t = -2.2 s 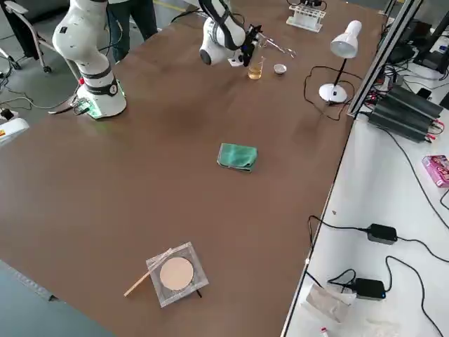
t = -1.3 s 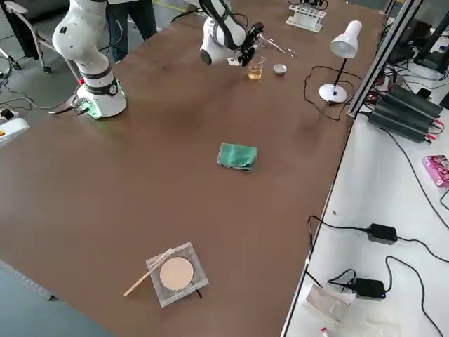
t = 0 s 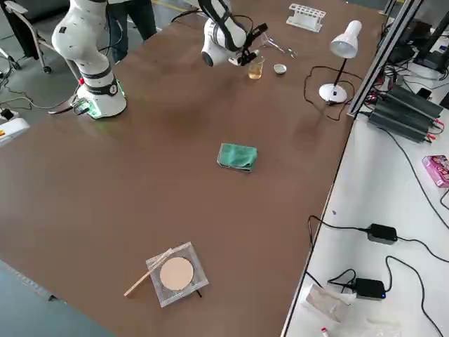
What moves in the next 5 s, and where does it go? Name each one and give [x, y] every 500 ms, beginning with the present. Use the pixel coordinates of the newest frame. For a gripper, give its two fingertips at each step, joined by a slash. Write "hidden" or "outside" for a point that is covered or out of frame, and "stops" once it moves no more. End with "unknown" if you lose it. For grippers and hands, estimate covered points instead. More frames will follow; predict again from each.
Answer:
clear glass beaker: [257, 44] [259, 39] [258, 40] [252, 49] [246, 58] [222, 85] [198, 107] [190, 118] [192, 123] [194, 129] [191, 133]
robot's right gripper: [262, 31]/[266, 28] [262, 29]/[266, 24] [262, 33]/[262, 25] [257, 45]/[254, 37] [248, 57]/[243, 51] [230, 81]/[223, 76] [201, 109]/[194, 104] [197, 121]/[189, 116] [203, 122]/[195, 119] [201, 129]/[192, 126] [199, 132]/[190, 130]

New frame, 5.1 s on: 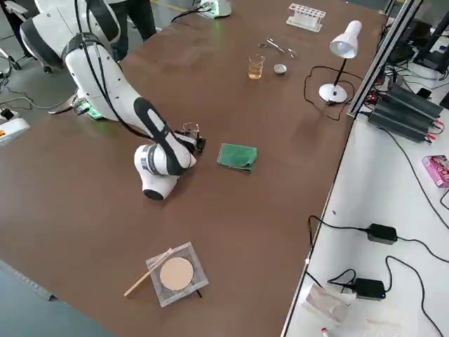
robot's right gripper: [199, 133]/[190, 130] [198, 133]/[190, 130] [198, 133]/[188, 130] [200, 135]/[184, 130] [199, 134]/[180, 128] [199, 132]/[179, 125] [198, 130]/[178, 124] [198, 127]/[177, 120] [199, 122]/[177, 114] [204, 104]/[183, 87] [220, 87]/[208, 63]

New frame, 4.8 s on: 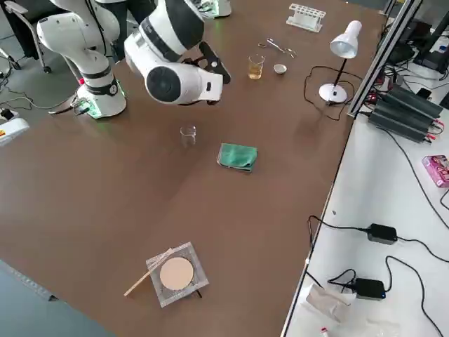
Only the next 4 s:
robot's right gripper: [214, 93]/[199, 71] [222, 81]/[214, 56] [223, 63]/[223, 41] [220, 48]/[229, 29] [220, 38]/[232, 22] [219, 40]/[232, 24] [218, 44]/[232, 27] [216, 43]/[233, 27] [216, 30]/[233, 14]

